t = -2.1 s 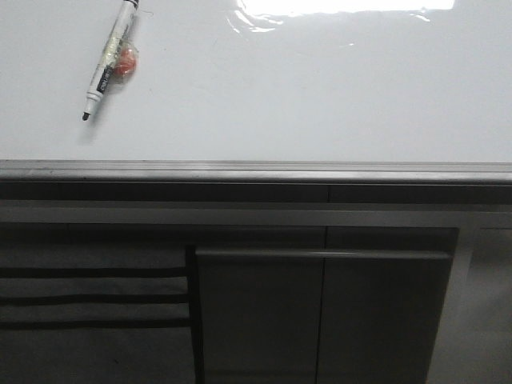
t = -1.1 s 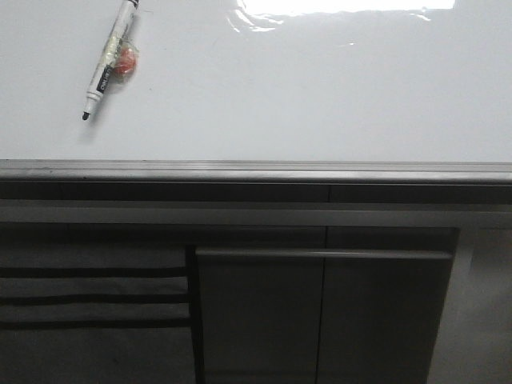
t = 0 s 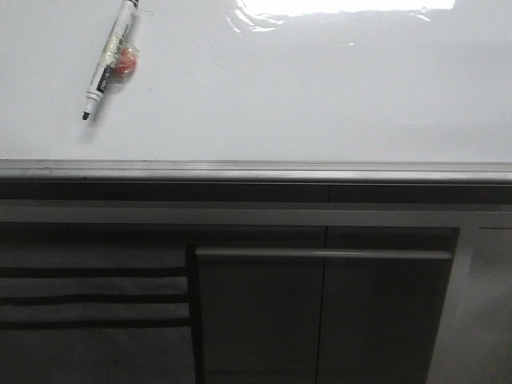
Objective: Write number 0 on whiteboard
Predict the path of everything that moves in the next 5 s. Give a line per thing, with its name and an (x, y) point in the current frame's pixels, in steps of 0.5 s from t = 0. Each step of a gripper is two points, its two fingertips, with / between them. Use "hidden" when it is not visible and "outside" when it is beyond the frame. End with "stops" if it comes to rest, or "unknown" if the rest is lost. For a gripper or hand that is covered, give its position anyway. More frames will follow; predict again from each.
whiteboard marker with taped red magnet: (111, 58) (111, 58) (111, 58) (111, 58) (110, 59) (82, 74) (182, 96) (200, 77) (213, 51) (228, 23) (240, 0)
left gripper: outside outside (126, 98)/(117, 54) (123, 94)/(121, 58) (108, 101)/(119, 74) (46, 126)/(42, 96) (100, 174)/(118, 144) (119, 163)/(136, 130) (135, 139)/(152, 107) (149, 103)/(167, 70) (152, 53)/(178, 16)
right gripper: outside outside outside outside outside outside (330, 98)/(318, 58) (283, 73)/(285, 37) (269, 62)/(272, 27) (264, 42)/(268, 15) (282, 10)/(284, 0)

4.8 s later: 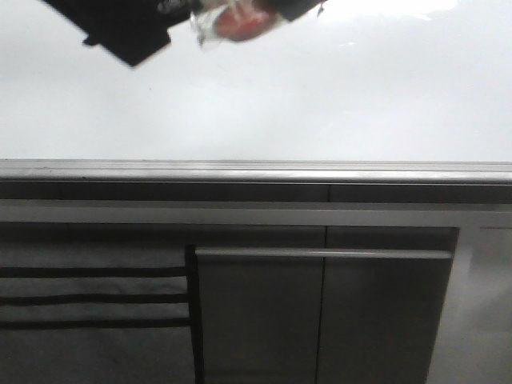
whiteboard marker with taped red magnet: (240, 0) hidden (382, 2) (351, 29) (297, 77) (286, 70) (322, 77) (299, 62) (285, 51) (270, 41) (267, 40)
left gripper: (152, 53)/(178, 16) outside outside outside outside outside outside (102, 88)/(98, 42) (157, 103)/(151, 59) (213, 117)/(204, 76) (222, 123)/(213, 84)
right gripper: (282, 10)/(284, 0) outside (398, 11)/(403, 0) (364, 34)/(369, 22) (308, 79)/(316, 70) (297, 69)/(305, 63) (341, 83)/(343, 66) (338, 80)/(333, 45) (322, 72)/(318, 38) (306, 63)/(304, 30) (306, 66)/(303, 26)

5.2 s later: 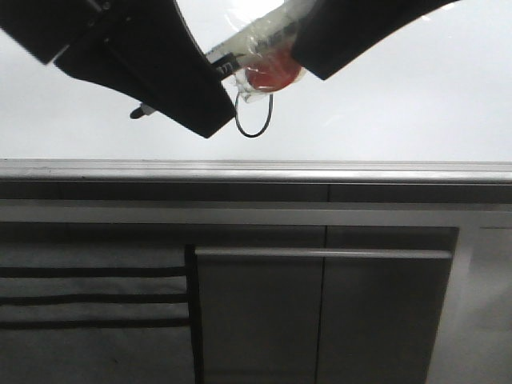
whiteboard marker with taped red magnet: (266, 41) (146, 2) (97, 26) (92, 34) stops
left gripper: (222, 125)/(212, 86) (139, 56)/(128, 34) (102, 67)/(107, 37) outside outside outside outside outside outside outside outside

